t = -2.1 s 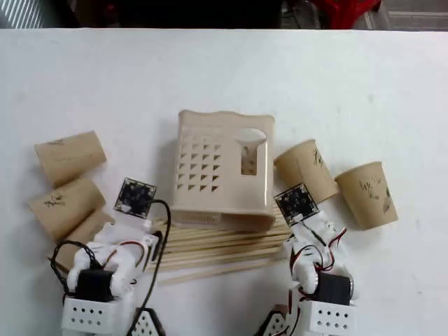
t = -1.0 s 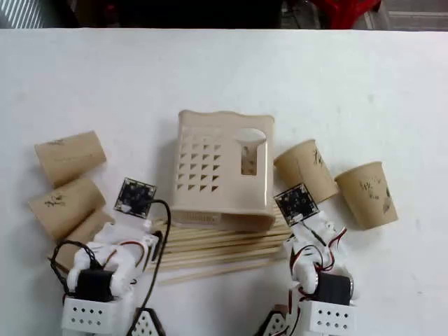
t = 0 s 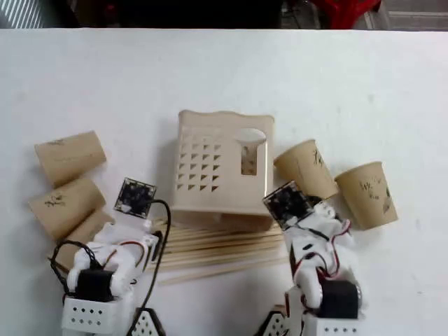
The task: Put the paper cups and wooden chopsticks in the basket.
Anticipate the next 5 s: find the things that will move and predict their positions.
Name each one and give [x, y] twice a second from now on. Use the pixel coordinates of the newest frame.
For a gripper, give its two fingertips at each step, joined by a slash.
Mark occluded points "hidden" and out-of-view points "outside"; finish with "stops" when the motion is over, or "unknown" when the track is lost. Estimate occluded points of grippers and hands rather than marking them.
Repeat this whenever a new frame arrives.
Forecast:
beige plastic basket: [223, 170] [223, 170] [221, 169] [219, 168] [223, 149] [231, 118] [239, 87] [242, 118] [236, 141] [214, 107] [214, 116]
right gripper: [301, 210]/[311, 203] [294, 162]/[329, 141] [273, 152]/[304, 136] [252, 141]/[279, 131] [253, 121]/[275, 114] [269, 93]/[285, 89] [285, 65]/[295, 63] [296, 77]/[306, 74] [295, 99]/[306, 94] [264, 73]/[275, 68] [262, 88]/[273, 84]

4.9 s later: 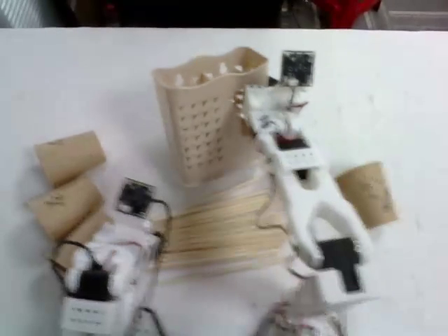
beige plastic basket: [212, 116] [220, 118] [223, 134] [226, 138] [228, 138] stops
right gripper: [260, 85]/[271, 81] [270, 97]/[280, 94] [259, 122]/[280, 118] [263, 133]/[285, 129] [273, 140]/[291, 137] [282, 147]/[296, 144] [245, 115]/[257, 113] [300, 110]/[311, 109] [341, 126]/[353, 127] [356, 150]/[370, 153] [371, 174]/[386, 179]

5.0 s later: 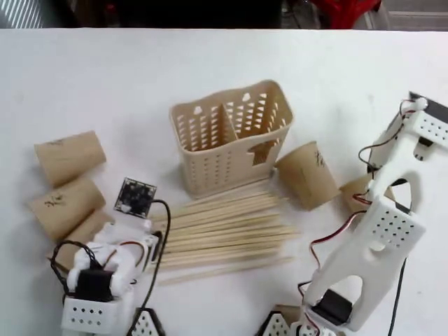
brown paper cup: [370, 203] [395, 171] [398, 96] [306, 84] [249, 79] [249, 91] [255, 111] [257, 116] stops
right gripper: [371, 174]/[386, 179] [419, 158]/[425, 162] [419, 94]/[426, 98] [333, 74]/[342, 74] [277, 64]/[287, 62] [272, 78]/[283, 75] [274, 102]/[290, 99] [340, 116]/[357, 119] [328, 127]/[345, 130] [309, 140]/[328, 142] [313, 149]/[326, 151]

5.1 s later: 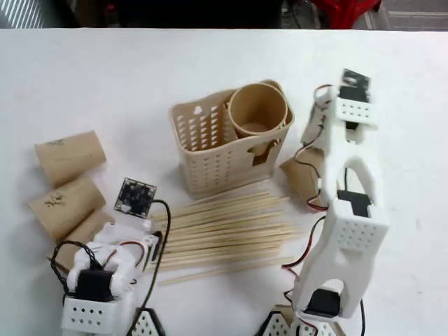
brown paper cup: [312, 179] [308, 156] [304, 153] [306, 154] [302, 160] [298, 170] [326, 157] [314, 101] [286, 78] [269, 94] [256, 107]
right gripper: [315, 150]/[326, 153] [344, 130]/[352, 133] [353, 120]/[363, 123] [334, 121]/[351, 125] [314, 130]/[333, 135] [313, 147]/[327, 151] [347, 135]/[354, 137] [333, 77]/[342, 76] [303, 58]/[314, 54] [287, 77]/[299, 75] [279, 90]/[292, 90]

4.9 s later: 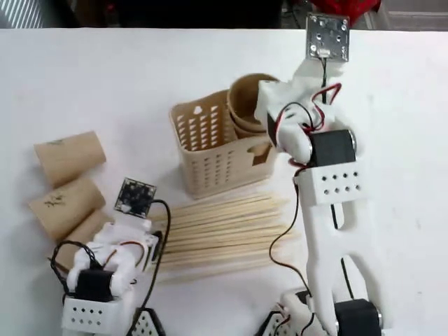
brown paper cup: [71, 158] [71, 158] [71, 158] [71, 158] [71, 158] [71, 158] [71, 158] [71, 158] [71, 158] [74, 153] [95, 135]
left gripper: [143, 234]/[137, 232] [143, 234]/[137, 232] [143, 234]/[137, 232] [143, 234]/[137, 232] [143, 234]/[137, 232] [143, 234]/[137, 232] [111, 219]/[104, 217] [66, 176]/[54, 177] [64, 162]/[45, 166] [73, 155]/[53, 160] [104, 142]/[85, 140]
right gripper: [274, 93]/[287, 91] [295, 76]/[311, 84] [286, 106]/[300, 108] [301, 116]/[315, 122] [302, 213]/[312, 211] [308, 230]/[316, 228] [309, 235]/[317, 235] [308, 237]/[317, 236] [304, 232]/[313, 231] stops

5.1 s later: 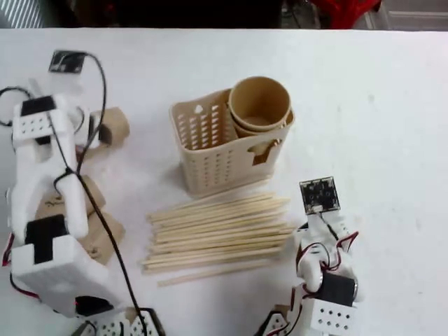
brown paper cup: [99, 131] [120, 124] [119, 119] [103, 113] [98, 108] [150, 103] [201, 98] [243, 92] [245, 84] [243, 74] [244, 76]
left gripper: [110, 139]/[91, 136] [149, 121]/[124, 121] [153, 117]/[127, 116] [128, 113]/[111, 112] [115, 109]/[106, 107] [163, 111]/[155, 108] [211, 114]/[204, 109] [249, 113]/[243, 108] [253, 106]/[243, 98] [274, 115]/[253, 95] [290, 129]/[274, 106]

